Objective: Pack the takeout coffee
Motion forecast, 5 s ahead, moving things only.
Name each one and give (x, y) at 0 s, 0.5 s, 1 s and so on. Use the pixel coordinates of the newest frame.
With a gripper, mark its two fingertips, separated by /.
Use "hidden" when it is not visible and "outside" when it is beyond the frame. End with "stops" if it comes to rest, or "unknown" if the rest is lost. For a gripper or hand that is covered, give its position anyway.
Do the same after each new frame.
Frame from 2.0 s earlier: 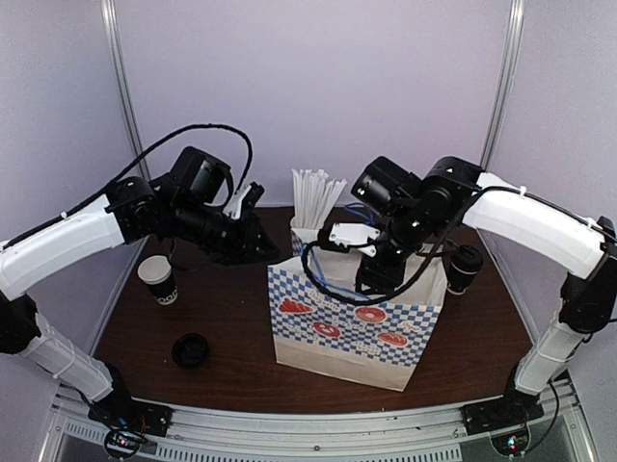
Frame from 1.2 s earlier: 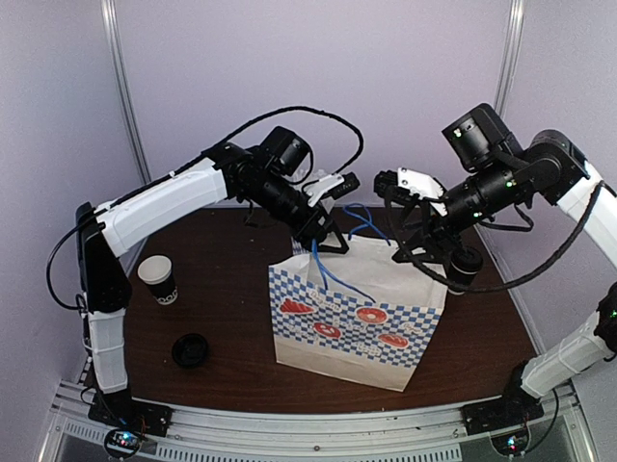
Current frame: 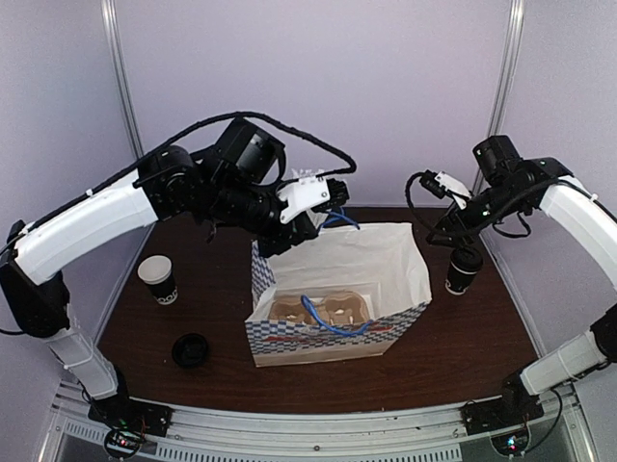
blue checkered paper bag: (337, 294) (328, 310) (337, 344) (345, 346) (315, 295) (311, 292) stops
brown cardboard cup carrier: (319, 313) (319, 318) (325, 337) (323, 339) hidden hidden hidden hidden hidden hidden hidden
robot's left gripper: (313, 234)/(313, 235) (320, 273)/(320, 273) (323, 320)/(323, 320) (311, 310)/(311, 310) (288, 246)/(288, 246) (283, 236)/(291, 249) (244, 187)/(270, 215) (191, 206)/(221, 219) (217, 201)/(238, 216) (259, 193)/(271, 206) (274, 197)/(287, 201)
robot's right gripper: (428, 241)/(437, 228) (427, 258)/(437, 245) (426, 259)/(436, 246) (427, 262)/(436, 248) (443, 241)/(455, 230) (464, 243)/(478, 234) (470, 240)/(484, 229) (480, 237)/(495, 226) (453, 237)/(463, 224) (373, 249)/(366, 216) (329, 262)/(327, 256)

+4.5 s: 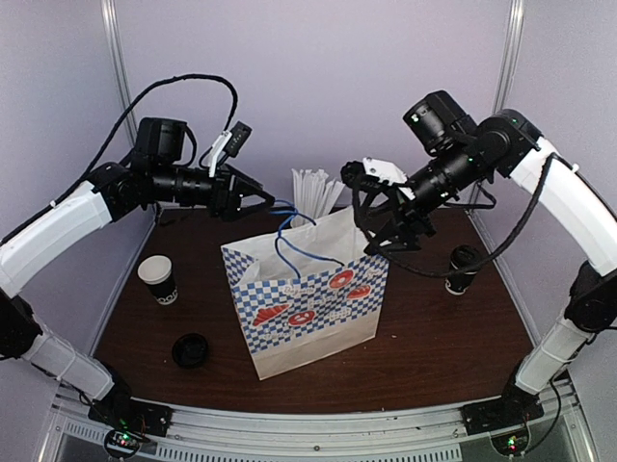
blue checkered paper bag: (307, 292) (307, 292) (307, 293) (330, 285) (346, 280) stops
robot's left gripper: (262, 190)/(274, 203) (273, 198)/(286, 202) (288, 203)/(290, 203) (313, 185)/(313, 185) (336, 180)/(337, 180) (297, 166)/(315, 168) (262, 225)/(281, 241) (264, 220)/(282, 237) stops
robot's right gripper: (367, 253)/(360, 219) (328, 260)/(328, 258) (335, 260)/(335, 260) (351, 255)/(351, 255) (357, 264)/(356, 262) (404, 230)/(404, 205) (462, 253)/(470, 242) (461, 253)/(474, 242) (462, 256)/(475, 244) (461, 261)/(474, 248) (462, 261)/(474, 249)

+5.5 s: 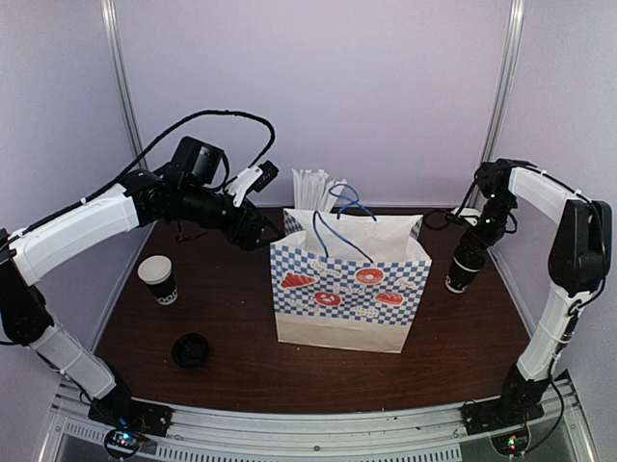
black lidded coffee cup: (465, 268) (462, 269) (462, 269) (462, 269) (463, 269) (466, 269) (462, 213) (437, 175) (408, 189) (381, 215) (371, 235)
robot's left gripper: (265, 221)/(282, 237) (266, 221)/(283, 238) (266, 221)/(283, 238) (266, 221)/(283, 238) (266, 221)/(283, 238) (267, 222)/(283, 239) (286, 173)/(297, 190) (323, 205)/(330, 219) (330, 209)/(333, 219) (331, 220)/(331, 220) (327, 212)/(327, 212)
robot's right gripper: (466, 263)/(480, 250) (463, 253)/(478, 240) (459, 260)/(474, 249) (459, 260)/(473, 250) (459, 261)/(474, 250) (462, 260)/(476, 250) (467, 212)/(481, 198) (454, 176)/(465, 157) (435, 190)/(439, 166) (407, 217)/(407, 190) (392, 240)/(390, 206)

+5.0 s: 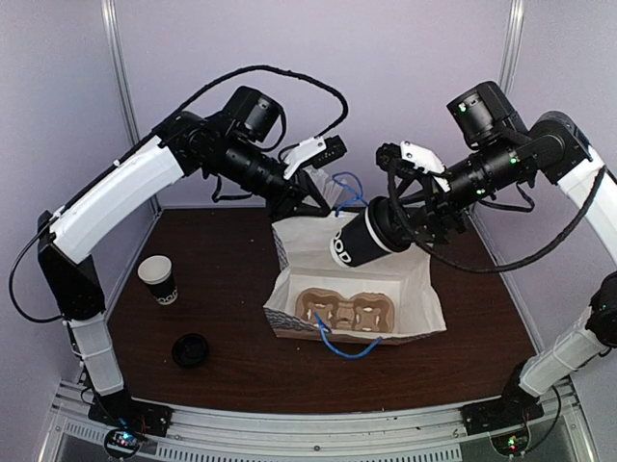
blue checkered paper bag: (354, 281) (338, 287) (342, 285) (351, 307) (354, 313) (355, 321) (354, 315) (356, 324) (360, 332) (361, 332) (359, 327)
black lidded coffee cup: (371, 233) (364, 271) (376, 308) (381, 314) (380, 312) (380, 314) (380, 309) (378, 314) (373, 322) (370, 323) (366, 320)
brown cardboard cup carrier: (344, 313) (333, 312) (335, 315) (338, 321) stops
robot's left gripper: (327, 213)/(327, 213) (320, 231)/(320, 231) (311, 215)/(323, 228) (307, 181)/(323, 202) (309, 191)/(325, 214) (285, 213)/(307, 234) (304, 249)/(321, 266) (317, 267)/(331, 281) (323, 272)/(337, 286) (322, 275)/(335, 289) (314, 273)/(327, 287)
robot's right gripper: (393, 238)/(391, 205) (381, 281)/(374, 241) (393, 319)/(379, 281) (407, 336)/(391, 300) (396, 318)/(385, 281) (405, 329)/(392, 294) (400, 326)/(389, 291) (401, 332)/(387, 298) (392, 327)/(378, 294) (383, 331)/(368, 300) (380, 326)/(366, 296)

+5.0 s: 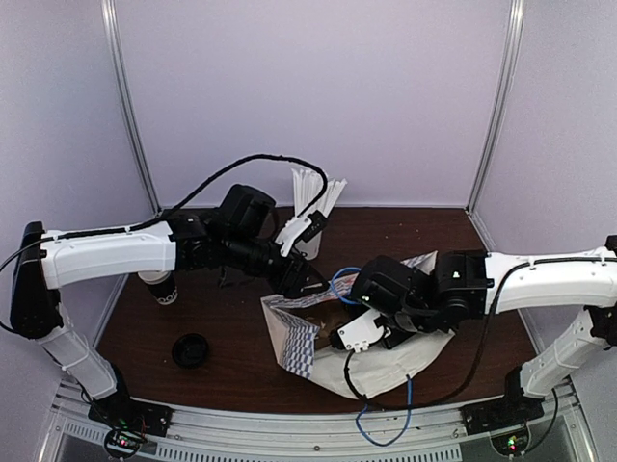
blue checkered paper bag: (359, 327) (347, 307) (339, 293) (338, 290) (337, 287) (336, 284) (335, 281) (335, 280) (336, 280) (337, 280) (338, 272)
black lidded coffee cup: (366, 320) (363, 306) (359, 295) (356, 289) (354, 283) (353, 284) (352, 284) (353, 283) (353, 284) (353, 284) (355, 277)
brown cardboard cup carrier: (336, 322) (337, 315) (337, 310) hidden hidden hidden hidden hidden hidden hidden hidden
robot's left gripper: (314, 273)/(327, 287) (306, 264)/(319, 276) (282, 252)/(295, 263) (262, 248)/(275, 259) (255, 245)/(269, 257) (253, 243)/(267, 254) (257, 224)/(272, 233) (255, 221)/(271, 230) (251, 218)/(267, 227) stops
robot's right gripper: (380, 326)/(366, 296) (374, 312)/(363, 282) (363, 297)/(356, 271) (362, 293)/(356, 270) (360, 295)/(357, 271) (358, 294)/(357, 272) (356, 296)/(357, 273) (352, 292)/(354, 270) (353, 290)/(355, 267) (354, 296)/(356, 266) (353, 292)/(355, 256)

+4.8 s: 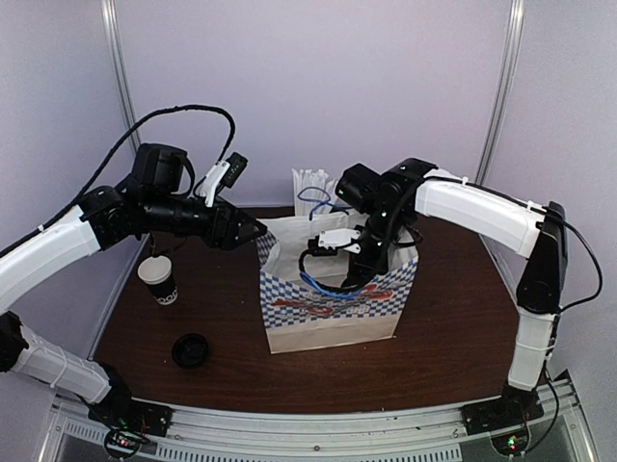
blue checkered paper bag: (337, 280) (339, 262) (339, 258) (339, 258) (339, 258) (339, 258) (339, 258) (340, 253) (342, 253) (344, 255) (347, 257)
black lidded coffee cup: (353, 284) (358, 269) (358, 266) (357, 266) (357, 266) (357, 266) (357, 266) (360, 264) (363, 265) (364, 267) (366, 270)
robot's left gripper: (250, 220)/(265, 230) (255, 214)/(271, 225) (275, 202)/(290, 211) (291, 202)/(305, 211) (306, 212)/(319, 223) (306, 203)/(319, 217) (315, 208)/(324, 218) (313, 208)/(325, 222) (305, 199)/(316, 215) (312, 206)/(324, 225) (319, 222)/(319, 222)
robot's right gripper: (353, 296)/(355, 263) (353, 281)/(355, 244) (354, 281)/(357, 244) (355, 278)/(357, 240) (356, 278)/(359, 241) (357, 277)/(359, 239) (362, 277)/(367, 240) (375, 279)/(379, 240) (377, 279)/(379, 239) (377, 282)/(379, 242) (390, 271)/(389, 231)

